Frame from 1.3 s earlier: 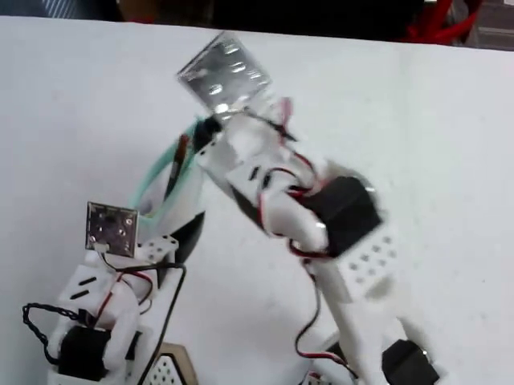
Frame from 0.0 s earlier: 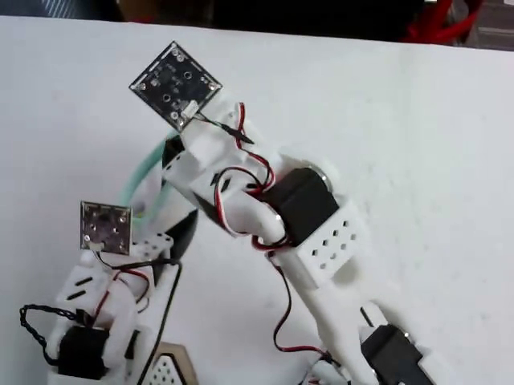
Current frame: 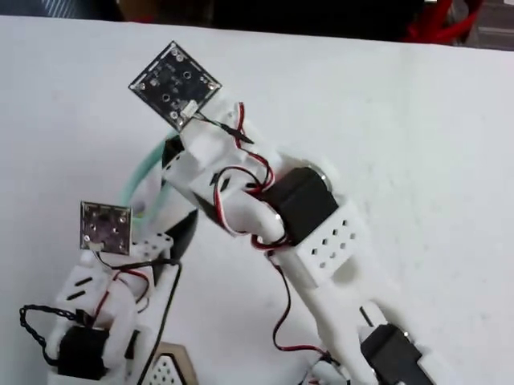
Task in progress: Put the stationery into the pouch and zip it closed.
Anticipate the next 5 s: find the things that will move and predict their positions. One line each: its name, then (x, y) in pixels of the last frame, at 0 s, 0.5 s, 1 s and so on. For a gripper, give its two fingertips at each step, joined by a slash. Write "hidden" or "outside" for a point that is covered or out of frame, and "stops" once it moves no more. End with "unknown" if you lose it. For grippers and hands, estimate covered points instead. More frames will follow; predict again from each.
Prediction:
mesh pouch with teal trim: (161, 184) (155, 187) (149, 189) (149, 189) (143, 171) (173, 165) (212, 171) (212, 174) (206, 193) (186, 234) (184, 272)
left gripper: (170, 198)/(198, 209) (161, 194)/(190, 202) (152, 190)/(182, 196) (145, 186)/(176, 191) (128, 175)/(148, 176) (159, 174)/(171, 176) (201, 180)/(213, 185) (201, 182)/(213, 187) (192, 199)/(202, 206) (168, 234)/(178, 247) (167, 270)/(172, 283)
right gripper: (167, 140)/(178, 130) (161, 146)/(173, 136) (156, 153)/(167, 141) (157, 144)/(170, 131) (242, 99)/(261, 88) (292, 123)/(314, 114) (272, 159)/(293, 149) (242, 162)/(258, 150) (252, 178)/(266, 163) (268, 224)/(285, 197) (263, 258)/(280, 212)

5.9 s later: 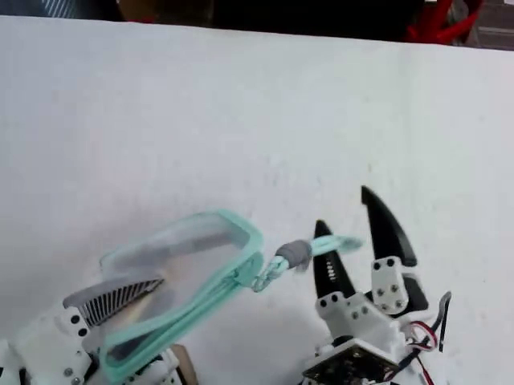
mesh pouch with teal trim: (180, 284) (194, 224) (182, 268) (159, 291) (159, 291) (157, 293) (168, 287) (190, 241) (210, 181) (230, 156) (250, 194)
dark pen with red cap: (178, 249) hidden (183, 235) (167, 253) (167, 253) hidden hidden hidden hidden hidden hidden
left gripper: (163, 280)/(168, 293) (181, 221)/(190, 233) (170, 261)/(176, 273) (146, 283)/(153, 296) (147, 283)/(153, 296) (150, 281)/(155, 294) (155, 269)/(170, 287) (162, 212)/(217, 249) (171, 189)/(220, 226) (156, 182)/(209, 205) (183, 186)/(234, 211)
right gripper: (320, 220)/(363, 186) (284, 297)/(313, 229) (299, 238)/(352, 180) (257, 237)/(304, 172) (215, 281)/(235, 203) (194, 287)/(200, 229) (199, 282)/(203, 249) (213, 224)/(223, 202) (235, 177)/(243, 163) (251, 155)/(258, 145) (242, 155)/(251, 148)

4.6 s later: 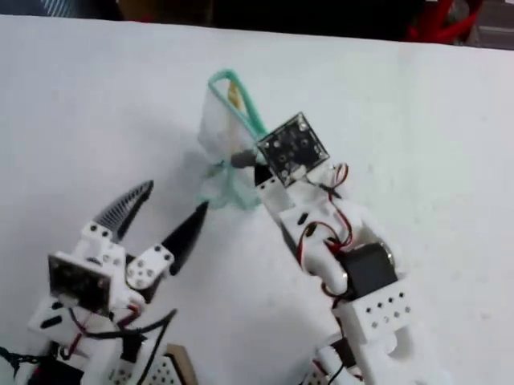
mesh pouch with teal trim: (234, 151) (254, 205) (249, 205) (250, 203) (251, 202) (251, 197) (246, 197) (240, 196) (233, 195) (238, 194) (257, 198)
left gripper: (153, 180)/(207, 201) (190, 187)/(240, 213) (197, 184)/(235, 205) (211, 183)/(240, 199) (215, 179)/(240, 195) (211, 175)/(231, 186) (195, 156)/(211, 167) (176, 143)/(191, 154) (158, 139)/(173, 149) (184, 151)/(200, 161) (232, 177)/(246, 188)
right gripper: (254, 151)/(261, 142) (239, 156)/(248, 149) (238, 180)/(249, 171) (243, 193)/(256, 181) (244, 195)/(257, 183) (243, 193)/(257, 182) (250, 205)/(263, 194) (254, 213)/(266, 202) (255, 214)/(267, 205) (251, 219)/(268, 203) (251, 220)/(277, 193)

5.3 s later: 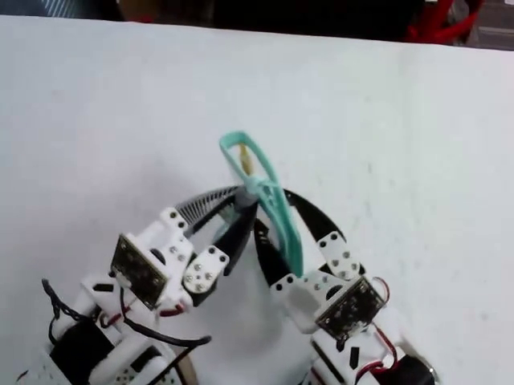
mesh pouch with teal trim: (266, 205) (270, 206) (274, 207) (279, 208) (275, 219) (271, 230) (267, 241) (272, 249) (276, 257) (281, 258) (287, 255)
left gripper: (243, 187)/(258, 199) (227, 176)/(241, 188) (210, 165)/(224, 176) (194, 155)/(206, 165) (210, 171)/(223, 183) (227, 187)/(240, 201) (243, 203)/(257, 218) (247, 204)/(258, 221) (251, 205)/(260, 224) (247, 201)/(255, 218) (237, 192)/(247, 208)
right gripper: (256, 218)/(284, 189) (265, 213)/(289, 190) (274, 207)/(294, 191) (284, 202)/(299, 192) (282, 210)/(306, 193) (280, 218)/(313, 194) (279, 225)/(320, 195) (268, 226)/(303, 200) (258, 227)/(286, 204) (259, 224)/(282, 205) (268, 218)/(285, 204)

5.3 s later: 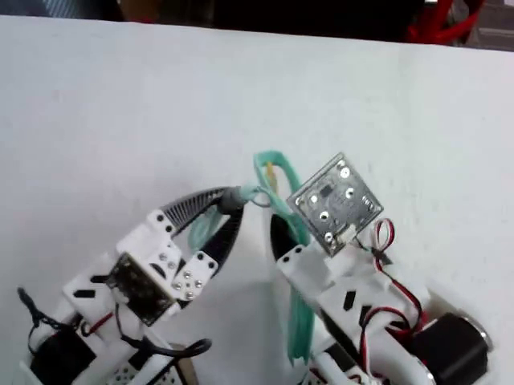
mesh pouch with teal trim: (291, 253) (286, 253) (275, 213) (269, 175) (271, 167) (272, 166) (275, 164) (272, 166) (271, 167) (268, 168) (265, 168)
left gripper: (231, 188)/(243, 201) (230, 183)/(243, 197) (215, 165)/(245, 185) (214, 144)/(239, 157) (224, 163)/(253, 182) (229, 171)/(267, 199) (236, 157)/(268, 184) (226, 152)/(262, 169) (239, 153)/(258, 163) (232, 140)/(246, 149) (220, 122)/(232, 131)
right gripper: (274, 214)/(288, 204) (270, 223)/(283, 211) (264, 203)/(278, 191) (261, 176)/(276, 165) (263, 168)/(278, 158) (266, 168)/(281, 158) (269, 167)/(284, 157) (265, 169)/(280, 160) (263, 169)/(279, 160) (264, 175)/(278, 166) (265, 181)/(278, 172)

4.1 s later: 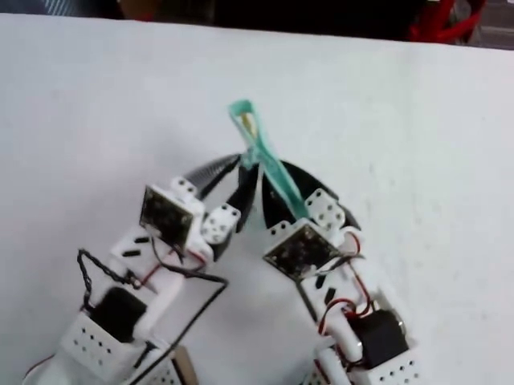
mesh pouch with teal trim: (271, 167) (268, 168) (264, 169) (255, 176) (243, 190) (240, 197) (239, 197) (239, 197) (220, 191) (201, 186) (185, 187)
left gripper: (243, 154)/(258, 163) (230, 136)/(243, 145) (217, 119)/(229, 128) (199, 105)/(210, 115) (181, 101)/(193, 111) (177, 100)/(190, 111) (175, 99)/(188, 110) (171, 98)/(184, 108) (148, 115)/(162, 125) (126, 133)/(140, 141) (101, 149)/(115, 156)
right gripper: (263, 169)/(279, 160) (264, 176)/(278, 167) (265, 183)/(277, 173) (257, 202)/(268, 188) (246, 227)/(255, 208) (245, 230)/(255, 213) (245, 229)/(255, 212) (244, 227)/(255, 212) (255, 214)/(264, 203) (265, 202)/(273, 195) (274, 192)/(280, 189)

